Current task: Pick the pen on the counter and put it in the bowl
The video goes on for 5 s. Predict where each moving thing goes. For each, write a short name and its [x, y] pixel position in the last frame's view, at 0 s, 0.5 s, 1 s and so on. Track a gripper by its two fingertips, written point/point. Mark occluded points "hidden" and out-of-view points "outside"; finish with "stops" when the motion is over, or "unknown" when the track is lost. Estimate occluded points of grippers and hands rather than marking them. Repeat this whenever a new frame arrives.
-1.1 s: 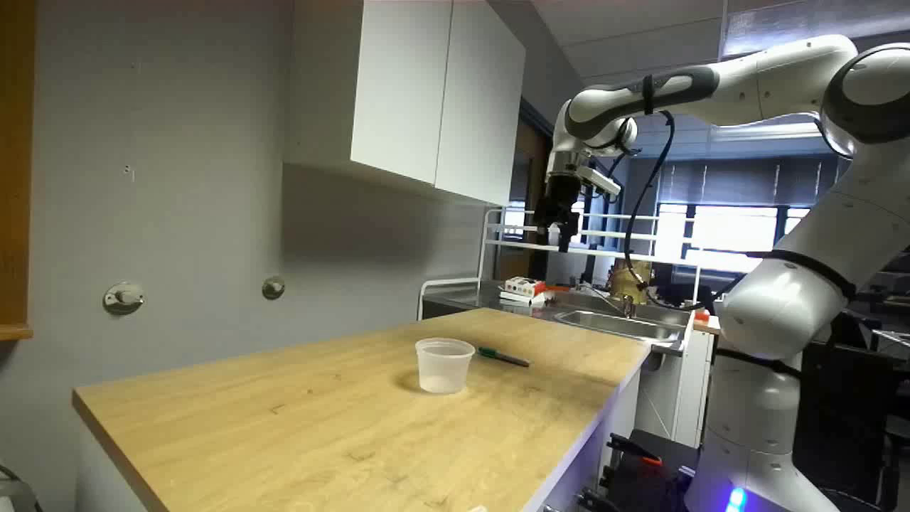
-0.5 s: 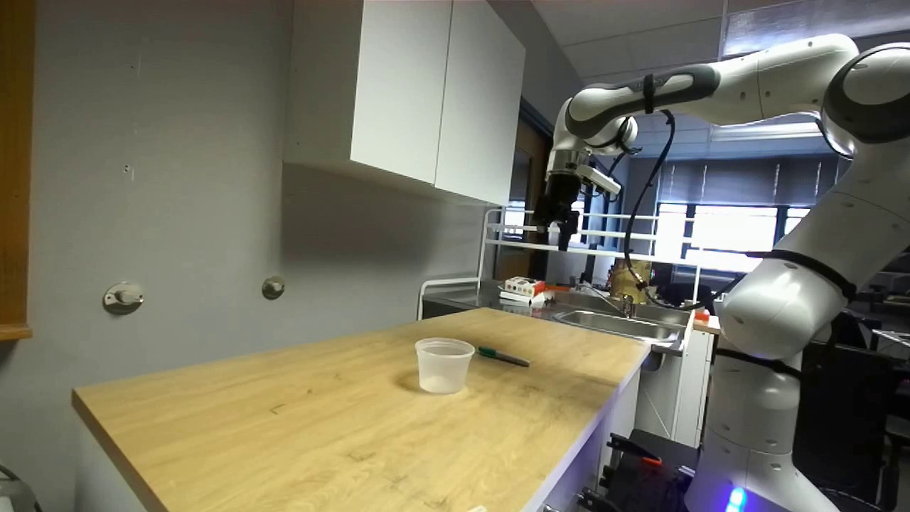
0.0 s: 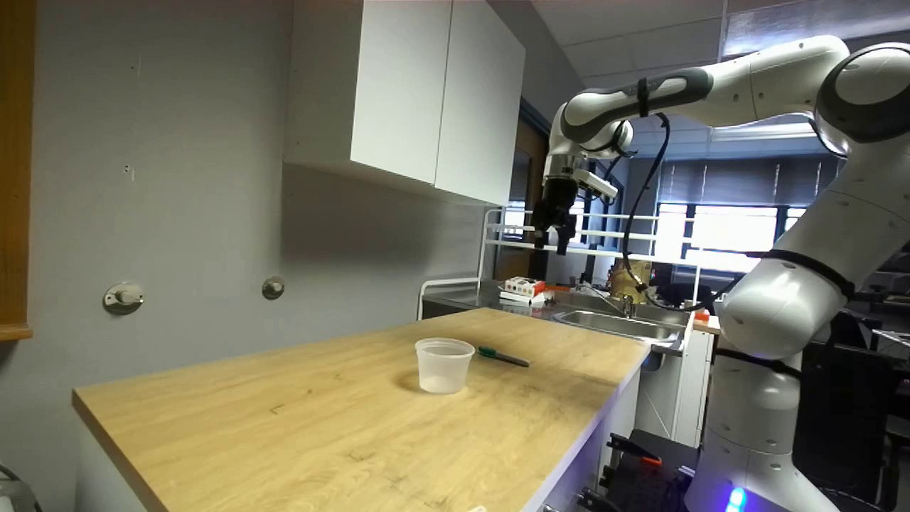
green-capped pen: [502, 357] [502, 357] [502, 357] [502, 357] [502, 357] [502, 357] [502, 357] [503, 350] [486, 322] [459, 300] [447, 304]
gripper: [561, 255]/[540, 249] [536, 277]/[515, 276] [520, 308]/[500, 311] [516, 332]/[495, 336] [514, 340]/[494, 345] [515, 346]/[496, 352] [514, 354]/[501, 358] [509, 352]/[506, 353] [490, 321]/[486, 323] [461, 294]/[455, 295] [438, 295]/[431, 295]

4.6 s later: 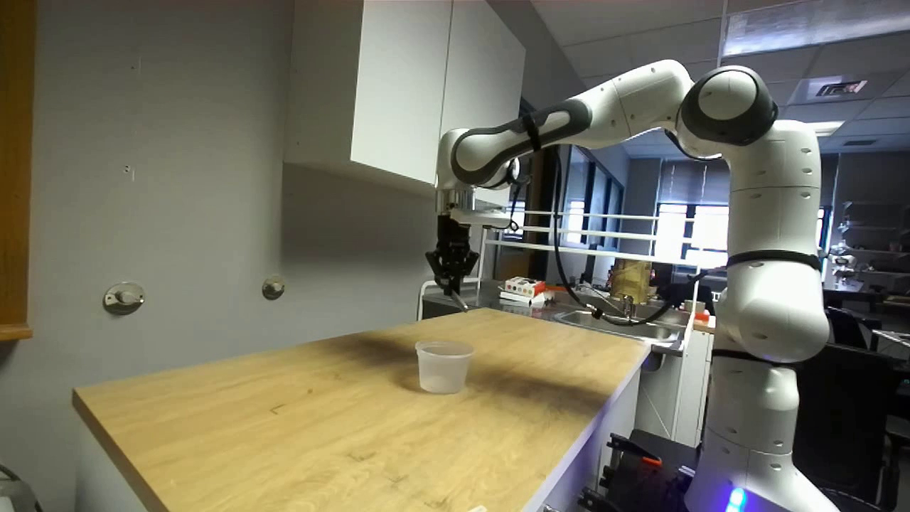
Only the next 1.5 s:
green-capped pen: [454, 296] [446, 306] [438, 316] [445, 329]
gripper: [455, 293]/[449, 293] [436, 296]/[429, 297] [436, 310]/[430, 311] [444, 322]/[437, 323]

